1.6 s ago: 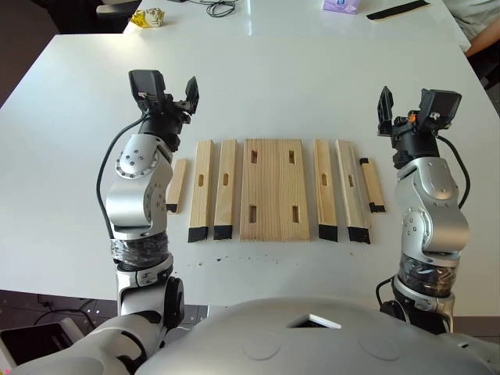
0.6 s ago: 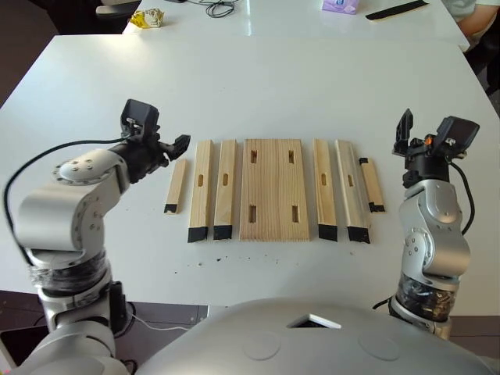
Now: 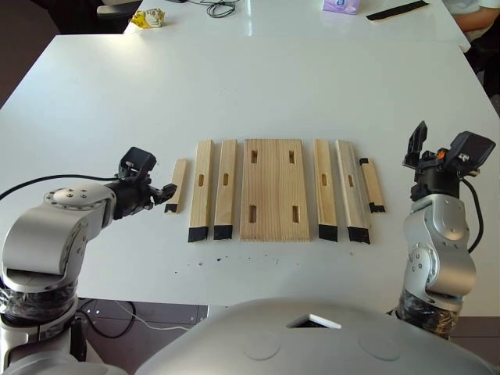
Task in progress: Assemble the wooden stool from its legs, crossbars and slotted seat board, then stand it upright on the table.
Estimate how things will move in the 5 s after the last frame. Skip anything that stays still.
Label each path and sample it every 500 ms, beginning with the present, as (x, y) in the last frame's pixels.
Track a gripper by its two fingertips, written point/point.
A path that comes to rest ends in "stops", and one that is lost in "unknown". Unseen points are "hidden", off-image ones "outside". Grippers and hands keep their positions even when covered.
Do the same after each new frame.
short wooden crossbar: (176, 186) (176, 186) (176, 186) (177, 186) (180, 186) (172, 178) (229, 156) (286, 133) (343, 111) (343, 119) (343, 125)
left gripper: (147, 177)/(177, 186) (155, 183)/(183, 192) (162, 189)/(190, 198) (166, 187)/(188, 194) (173, 187)/(187, 189) (164, 179)/(178, 181) (216, 159)/(229, 166) (269, 139)/(280, 152) (321, 120)/(330, 137) (322, 125)/(332, 143) (322, 129)/(330, 146)
right gripper: (423, 120)/(461, 134) (421, 119)/(459, 132) (418, 117)/(456, 129) (412, 114)/(451, 124) (409, 112)/(448, 121) (408, 112)/(447, 121) (378, 116)/(402, 112) (348, 120)/(358, 103) (318, 123)/(313, 94) (319, 131)/(315, 113) (319, 137)/(317, 122)

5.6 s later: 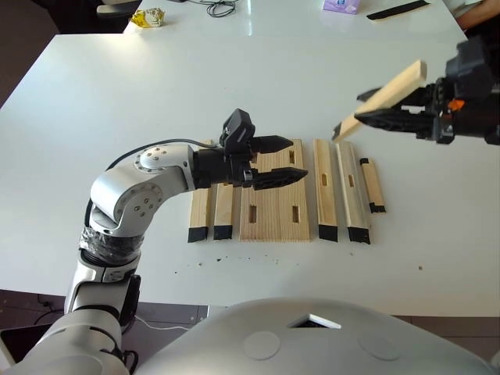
short wooden crossbar: (380, 102) (372, 164) (371, 167) (367, 173) (362, 174) (357, 173) (355, 173) (363, 176) (367, 175) (365, 177) (365, 179)
pale wooden leg with black tip: (352, 191) (352, 191) (352, 191) (350, 194) (348, 196) stops
right gripper: (354, 116)/(357, 98) (357, 173)/(359, 160) (357, 175)/(359, 161) (352, 181)/(355, 167) (346, 186)/(350, 170) (339, 191)/(345, 172) (338, 189)/(346, 168) (357, 161)/(366, 135) (350, 130)/(361, 103) (338, 131)/(349, 110) (368, 98)/(374, 74)

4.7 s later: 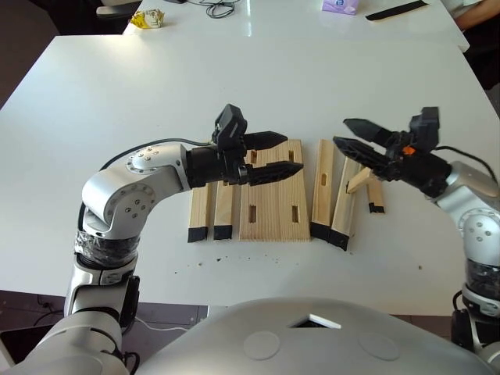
short wooden crossbar: (364, 178) (365, 180) (364, 179) (356, 174) (353, 170) (350, 170) (351, 170) (355, 170) (365, 157) (395, 97) (425, 38)
pale wooden leg with black tip: (346, 198) (347, 198) (347, 197) (345, 194) (342, 190) (342, 190) (343, 190) (343, 190) (343, 180) (345, 131) (347, 82)
left gripper: (288, 138)/(304, 166) (286, 138)/(302, 164) (283, 142)/(300, 168) (284, 144)/(302, 170) (284, 147)/(302, 173) (278, 148)/(298, 173) (279, 148)/(300, 174) (282, 148)/(302, 174) (281, 143)/(300, 168) (273, 122)/(287, 141) (264, 101)/(273, 114)
right gripper: (333, 138)/(343, 121) (369, 114)/(373, 89) (326, 237)/(332, 216) (337, 255)/(341, 232) (355, 227)/(362, 204) (349, 216)/(369, 204) (342, 211)/(363, 202) (341, 217)/(363, 209) (341, 203)/(361, 193) (349, 169)/(366, 152) (357, 135)/(370, 110)

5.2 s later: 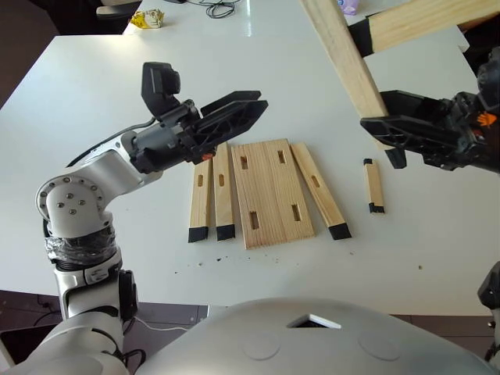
short wooden crossbar: (437, 14) (410, 48) (391, 66) (384, 69) (377, 69) (346, 80) (297, 138) (278, 180) (280, 190) (278, 187) (279, 184)
pale wooden leg with black tip: (348, 63) (291, 88) (281, 113) (276, 122) (274, 118) (256, 105) (229, 146) (221, 183) (226, 196) (224, 192) (224, 187)
left gripper: (261, 93)/(268, 103) (281, 89)/(291, 105) (296, 100)/(303, 121) (292, 113)/(299, 131) (289, 109)/(296, 125) (271, 102)/(279, 115) (241, 142)/(251, 163) (231, 174)/(241, 201) (235, 185)/(244, 211) (234, 181)/(242, 207) (235, 178)/(243, 204)
right gripper: (360, 121)/(372, 94) (343, 165)/(352, 132) (339, 180)/(345, 145) (336, 184)/(340, 149) (339, 189)/(343, 155) (353, 207)/(356, 181) (355, 215)/(362, 189) (355, 217)/(365, 193) (355, 216)/(366, 192) (355, 213)/(366, 190) (353, 213)/(365, 190)

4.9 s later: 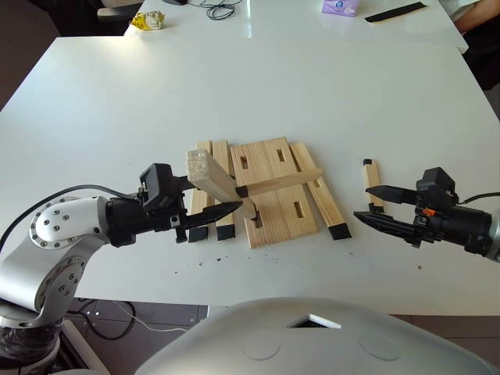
short wooden crossbar: (279, 183) (281, 187) (286, 193) (286, 188) (289, 182) (277, 176) (278, 168) (278, 167) (277, 175) (275, 185) (276, 191)
pale wooden leg with black tip: (223, 187) (227, 190) (230, 195) (230, 196) (233, 191) (222, 180) (222, 170) (221, 167) (221, 176) (220, 185) (221, 189)
slotted wooden seat board: (272, 192) (272, 192) (272, 192) (276, 183) (275, 174) (272, 177) (271, 176) (271, 175) (271, 175) (270, 177) (270, 180)
left gripper: (234, 177)/(243, 203) (236, 182)/(245, 207) (241, 187)/(250, 213) (241, 186)/(249, 211) (245, 180)/(252, 205) (233, 173)/(241, 197) (234, 164)/(241, 189) (234, 162)/(240, 186) (233, 167)/(238, 192) (233, 175)/(237, 201) (234, 180)/(238, 206)
right gripper: (353, 213)/(365, 190) (352, 213)/(364, 190) (349, 211)/(361, 188) (348, 211)/(361, 187) (347, 212)/(359, 188) (346, 196)/(360, 175) (341, 200)/(355, 177) (338, 202)/(351, 179) (337, 202)/(350, 180) stops

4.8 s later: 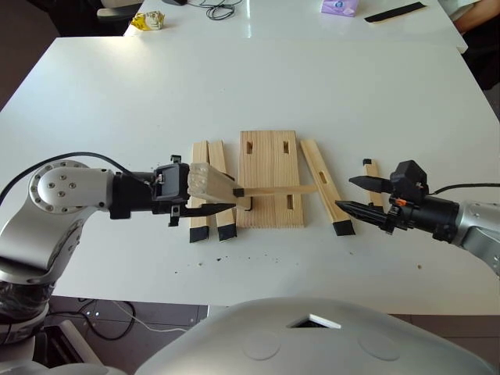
pale wooden leg with black tip: (220, 188) (223, 190) (226, 192) (228, 191) (230, 192) stops
wooden leg with black tip: (200, 191) (200, 191) (201, 191) (201, 191) (201, 191) (201, 191) (200, 191) (188, 185) (198, 185) stops
left gripper: (234, 179)/(237, 205) (236, 181)/(239, 207) (238, 183)/(241, 209) (237, 179)/(243, 210) (218, 170)/(227, 205) (196, 182)/(211, 212) (175, 188)/(193, 214) (156, 179)/(173, 204) (172, 175)/(191, 200) (176, 187)/(197, 207) (180, 198)/(204, 214)
right gripper: (334, 202)/(348, 180) (332, 203)/(345, 181) (330, 205)/(342, 182) (327, 207)/(340, 183) (330, 209)/(344, 187) (336, 211)/(350, 190) (337, 209)/(352, 189) (336, 209)/(352, 188) (335, 209)/(350, 187) stops

